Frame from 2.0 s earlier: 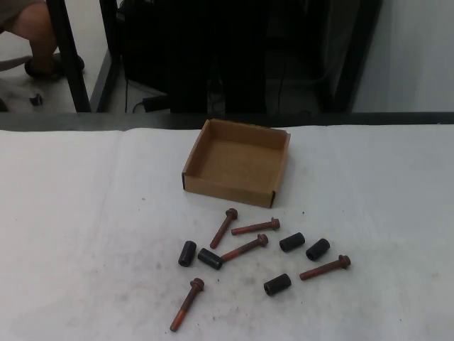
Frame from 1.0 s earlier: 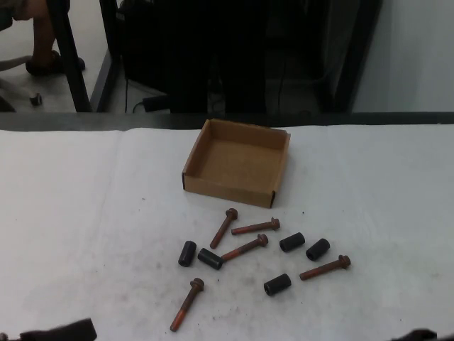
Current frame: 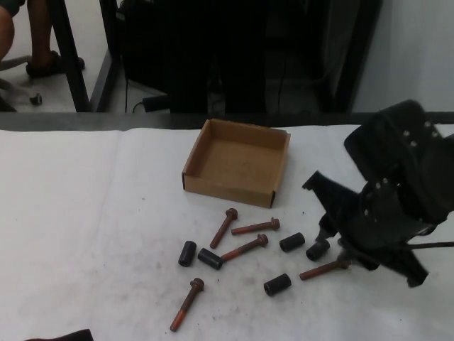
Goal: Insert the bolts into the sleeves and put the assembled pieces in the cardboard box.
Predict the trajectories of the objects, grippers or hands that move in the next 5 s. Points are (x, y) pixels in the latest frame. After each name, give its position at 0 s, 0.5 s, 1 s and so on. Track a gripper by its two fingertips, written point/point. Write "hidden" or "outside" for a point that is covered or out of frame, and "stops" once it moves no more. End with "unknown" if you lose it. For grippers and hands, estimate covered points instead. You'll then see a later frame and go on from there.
rusty bolt: (326, 268) (326, 268) (326, 268) (326, 268) (327, 269) (333, 256) (346, 221) (369, 200) (379, 203) (377, 210) (377, 210)
left gripper: (90, 338)/(96, 340) (90, 338)/(96, 340) (95, 334)/(101, 340) (97, 332)/(103, 340) (100, 332)/(106, 340) (101, 323)/(101, 337) (104, 302)/(89, 326) (113, 255)/(118, 277) (152, 252)/(170, 276) (169, 245)/(192, 256) (173, 250)/(197, 259)
right gripper: (319, 237)/(340, 259) (321, 261)/(340, 284) (324, 264)/(342, 286) (320, 258)/(335, 281) (322, 261)/(333, 278) (331, 249)/(337, 259) (342, 207)/(347, 218) (364, 182)/(363, 191) (372, 183)/(369, 190) (370, 188)/(366, 196) (370, 189)/(366, 197)

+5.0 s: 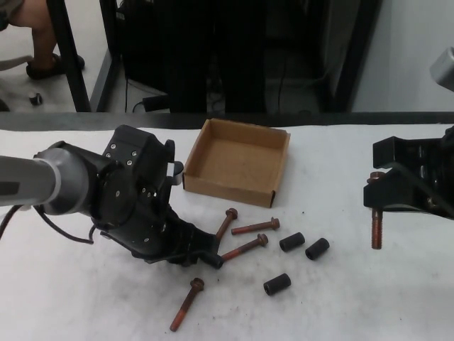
rusty bolt: (377, 210) (377, 210) (377, 210) (377, 210) (362, 180) (292, 137) (243, 123) (231, 117) (229, 119) (223, 122) (213, 127)
black sleeve: (187, 254) (187, 254) (189, 254) (188, 256) hidden (221, 210) (210, 180) (214, 168) (214, 162) (214, 152) (211, 139)
left gripper: (173, 250)/(197, 259) (177, 252)/(198, 259) (180, 253)/(196, 259) (179, 254)/(195, 260) (177, 232)/(194, 241) (219, 212)/(226, 221) (211, 185)/(217, 193) (215, 173)/(221, 181) (216, 166)/(221, 174) (215, 157)/(220, 164) (214, 146)/(219, 153)
right gripper: (370, 189)/(366, 197) (370, 189)/(366, 197) (370, 189)/(366, 197) (370, 189)/(366, 197) (357, 161)/(353, 168) (292, 118)/(287, 126) (243, 104)/(238, 111) (231, 97)/(226, 104) (227, 99)/(222, 106) (220, 102)/(215, 109) (208, 105)/(209, 107)

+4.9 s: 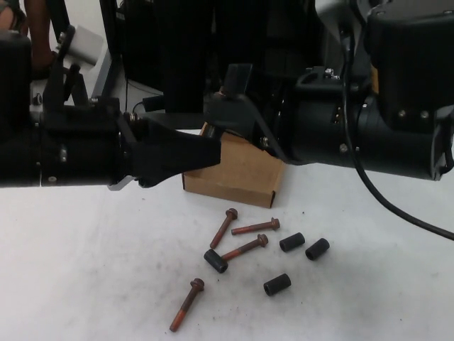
rusty bolt: (214, 126) (213, 129) (211, 130) (210, 130) (208, 130) (199, 135) (197, 138) (214, 139) (226, 149) (234, 164) (240, 172)
black sleeve: (211, 139) (211, 140) hidden hidden hidden hidden (205, 125) (219, 130) (230, 142) (239, 159) (244, 168)
left gripper: (214, 146)/(219, 153) (215, 148)/(220, 155) (215, 145)/(221, 152) (215, 141)/(221, 147) (216, 136)/(221, 143) (211, 131)/(216, 138) (206, 128)/(213, 135) (216, 130)/(224, 137) (225, 141)/(234, 147) (222, 150)/(235, 160) (205, 133)/(224, 152)
right gripper: (211, 105)/(206, 112) (196, 105)/(220, 85) (196, 105)/(222, 86) (200, 107)/(220, 95) (204, 108)/(219, 103) (203, 105)/(217, 101) (264, 126)/(261, 124) (354, 161)/(330, 166) (388, 175)/(357, 185) (389, 177)/(358, 187) (397, 185)/(366, 197)

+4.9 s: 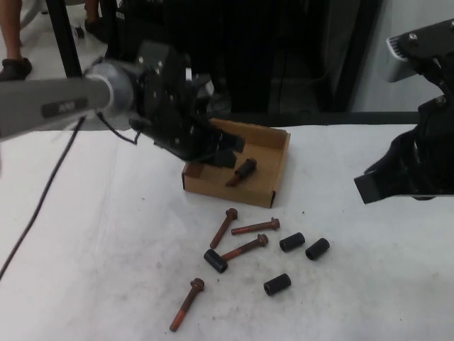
black sleeve: (246, 169) (237, 165) stops
black sleeve: (318, 249) (318, 249) (318, 249) (318, 249) (318, 249) (318, 249) (318, 249) (318, 249) (317, 249) (316, 248) (353, 230)
left gripper: (216, 144)/(234, 161) (157, 89)/(182, 116) (148, 195)/(132, 211) (140, 201)/(119, 225) (160, 176)/(116, 206) (162, 172)/(115, 200) (162, 169)/(115, 197) (162, 169)/(115, 197) (163, 167)/(115, 196) (163, 164)/(115, 194) (175, 203)/(150, 234)
right gripper: (390, 180)/(360, 191) (426, 205)/(392, 220) (427, 206)/(393, 222) (389, 207)/(362, 191) (308, 246)/(336, 256) (302, 234)/(328, 249) (302, 234)/(324, 250) (304, 242)/(321, 260) (306, 244)/(320, 262) (308, 243)/(321, 258) (346, 226)/(353, 238)

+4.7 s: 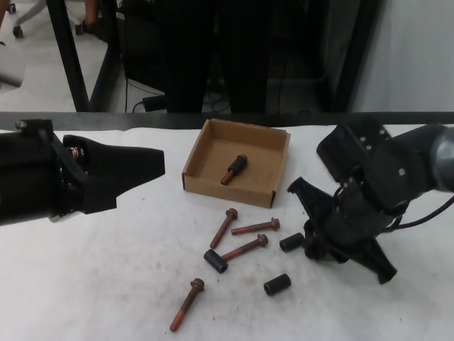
black sleeve: (316, 248) (378, 219) (441, 190) hidden hidden hidden hidden hidden (453, 193) (392, 197) (275, 195)
rusty bolt: (187, 304) hidden hidden hidden (187, 304) (187, 303) (186, 303) (186, 305) (211, 265) (219, 196) (203, 146)
left gripper: (163, 163)/(115, 193) (183, 230)/(173, 262) (202, 297)/(231, 330) (189, 293)/(215, 313) (179, 290)/(203, 300) (180, 291)/(201, 300) (181, 293)/(199, 300) (182, 296)/(198, 302) (208, 250)/(223, 257) (221, 177)/(230, 183) (211, 125)/(216, 131)
right gripper: (309, 243)/(322, 256) (370, 214)/(374, 226) (432, 185)/(426, 196) (444, 189)/(440, 198) (453, 192)/(451, 200) (453, 192)/(451, 200) (453, 192)/(451, 200) (453, 192)/(451, 200) (453, 194)/(448, 202) (389, 198)/(384, 207) (271, 197)/(266, 206)

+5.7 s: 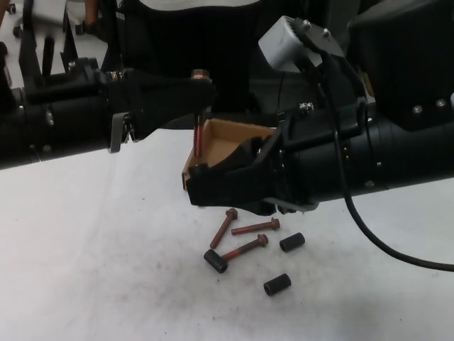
black sleeve: (199, 180) (199, 172) (199, 165) (199, 158) (200, 153) (201, 148) (206, 143) (226, 136) (246, 130) (252, 131) (237, 143)
rusty bolt: (199, 113) (199, 112) (199, 111) (199, 109) (199, 117) (200, 125) (205, 131) (226, 134) (246, 136) (253, 142) (238, 152)
left gripper: (210, 90)/(214, 94) (209, 89)/(213, 94) (209, 88)/(212, 93) (208, 87)/(211, 92) (208, 95)/(211, 100) (207, 103)/(211, 109) (201, 108)/(205, 113) (172, 100)/(178, 98) (142, 92)/(150, 83) (115, 128)/(101, 125) (89, 231)/(20, 254)
right gripper: (194, 183)/(189, 192) (194, 175)/(189, 184) (193, 167)/(188, 175) (192, 159)/(187, 167) (193, 155)/(188, 163) (194, 151)/(189, 158) (199, 146)/(194, 153) (220, 138)/(215, 145) (241, 130)/(236, 138) (247, 131)/(247, 138) (230, 146)/(243, 150)

